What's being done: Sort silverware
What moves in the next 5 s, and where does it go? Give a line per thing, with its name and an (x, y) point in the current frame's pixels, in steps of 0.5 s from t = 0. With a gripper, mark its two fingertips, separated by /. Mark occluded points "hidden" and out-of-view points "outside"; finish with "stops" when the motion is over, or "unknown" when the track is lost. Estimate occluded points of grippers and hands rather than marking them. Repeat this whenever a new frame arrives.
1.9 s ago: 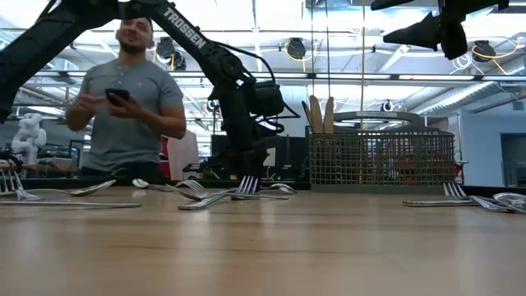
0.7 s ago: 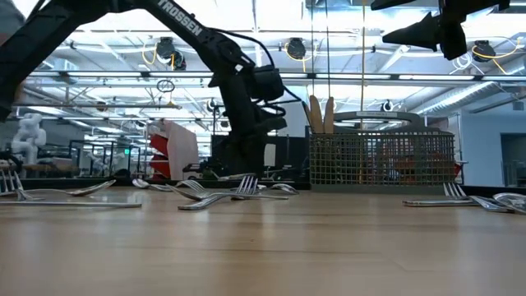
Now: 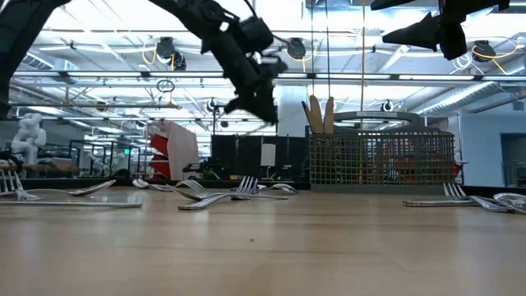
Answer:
silver table knife: (264, 127) (284, 96) (309, 59) (322, 70) (325, 104) (321, 138) stops
robot's left gripper: (274, 124)/(277, 122) (289, 96)/(291, 94) (310, 60)/(313, 57) (322, 75)/(324, 73) (328, 102)/(330, 100) (324, 103)/(332, 97) (321, 78)/(329, 70) (310, 57)/(316, 48) (303, 76)/(310, 65) stops
robot's right gripper: (373, 8)/(383, 38) (373, 8)/(383, 38) (373, 6)/(383, 37) outside/(380, 36) outside/(380, 36) outside/(380, 36) outside/(378, 33) outside/(378, 37) (359, 15)/(368, 41) (347, 22)/(356, 45) (347, 25)/(356, 47)

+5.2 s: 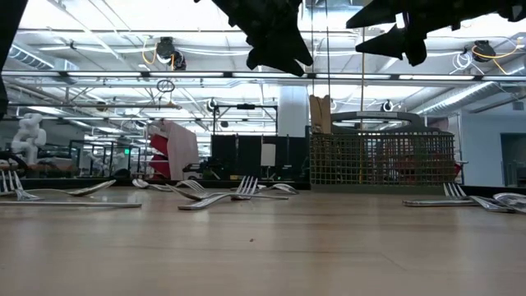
silver table knife: (475, 203) (475, 203) (475, 203) (475, 203) (475, 203) (475, 203) (475, 203) (473, 203) (443, 203) (395, 202) (388, 203)
robot's left gripper: (303, 75)/(311, 64) (274, 97)/(282, 87) (228, 155)/(232, 151) (305, 130)/(311, 123) (393, 147)/(406, 143) (425, 198)/(445, 202) (419, 213)/(437, 214) (409, 222)/(421, 224) (378, 222)/(388, 223) (318, 231)/(324, 233) (328, 166)/(334, 165)
robot's right gripper: (347, 26)/(356, 48) (347, 26)/(356, 48) (348, 35)/(358, 58) (349, 36)/(358, 59) (366, 19)/(370, 52) (390, 23)/(389, 61) (394, 25)/(391, 63) stops

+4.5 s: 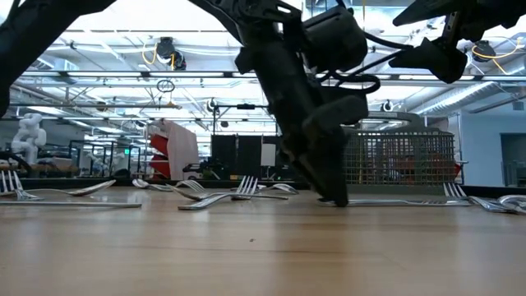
silver table knife: (395, 202) (388, 203) (381, 203) (373, 203) (372, 203) (371, 202) (369, 195) (367, 178) (437, 191) (458, 198) (458, 198)
robot's left gripper: (318, 231)/(324, 233) (328, 166)/(334, 165) (381, 168)/(394, 166) (373, 210)/(388, 214) (371, 215)/(377, 217) (374, 212)/(379, 214) (378, 197)/(384, 197) (373, 172)/(378, 171) (375, 83)/(380, 80) (378, 127)/(382, 124) (393, 136)/(408, 132)
robot's right gripper: (394, 25)/(391, 63) (394, 25)/(390, 62) (394, 25)/(390, 62) (398, 27)/(393, 64) (399, 27)/(393, 63) (405, 8)/(397, 48) outside/(401, 38) outside/(405, 24) outside/(409, 16) (451, 80)/(449, 105) (465, 106)/(456, 123)

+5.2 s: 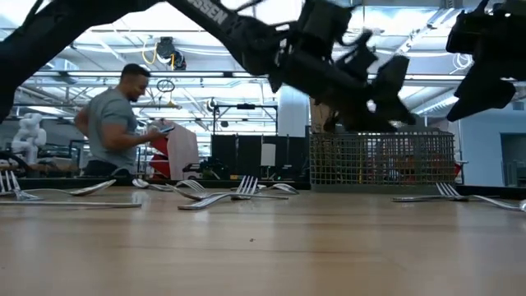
silver fork: (478, 197) (478, 197) (478, 197) (479, 197) (480, 197) (482, 197) (487, 198) (491, 198) (491, 198) (499, 199) (508, 200)
robot's left gripper: (397, 132)/(415, 124) (407, 173)/(428, 170) (398, 199)/(419, 199) (391, 210)/(409, 212) (387, 221)/(396, 222) (370, 240)/(379, 242) (370, 243)/(377, 245) (369, 243)/(375, 245) (369, 242)/(375, 245) (370, 238)/(378, 243) (383, 190)/(396, 194)
robot's right gripper: (455, 97)/(449, 118) (452, 93)/(450, 118) (452, 93)/(450, 117) (450, 93)/(449, 117) (446, 90)/(446, 115) (445, 89)/(444, 114) (445, 141)/(438, 145) (453, 188)/(438, 180) (461, 209)/(441, 199) (463, 210)/(457, 208) (453, 200)/(452, 200)

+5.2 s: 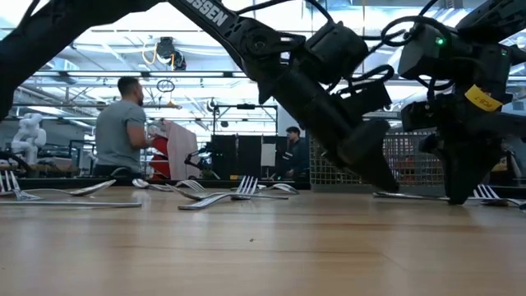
silver table knife: (450, 198) (450, 197) (455, 191) (436, 174) (401, 116) (397, 69) (400, 27) (395, 28) (385, 36) (376, 36) (367, 35)
robot's left gripper: (385, 187)/(398, 192) (394, 189)/(402, 198) (404, 186)/(413, 195) (383, 122)/(389, 125) (337, 95)/(340, 105) (308, 5)/(314, 4) (307, 1)/outside (346, 16)/(344, 27) (349, 38)/(348, 52) (348, 39)/(348, 52) (348, 44)/(348, 45)
robot's right gripper: (453, 199)/(452, 199) (457, 197)/(456, 197) (452, 189)/(451, 189) (431, 175)/(431, 175) (396, 107)/(395, 107) (391, 71)/(390, 71) (390, 22)/(390, 23) (384, 29)/(384, 31) (370, 41)/(370, 42) (354, 34)/(354, 36) (353, 34)/(353, 35)

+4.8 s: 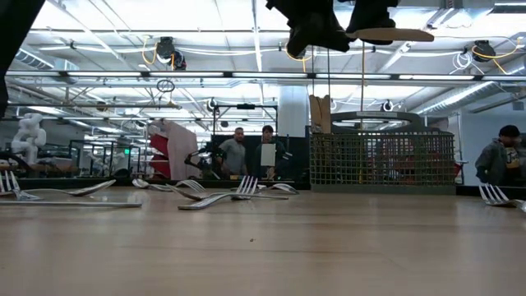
silver table knife: (370, 35) (362, 33) (353, 32) (348, 30) hidden hidden hidden (323, 43) (321, 67) (319, 107) (327, 140)
robot's left gripper: (348, 42)/(348, 48) (348, 42)/(348, 43) (349, 52)/(350, 52) outside outside outside outside (354, 6)/(353, 5) (333, 83)/(333, 83) (331, 112)/(332, 112) (328, 110)/(335, 106)
robot's right gripper: (353, 34)/(353, 35) (352, 29)/(353, 37) outside/(382, 8) outside outside outside outside outside outside outside outside

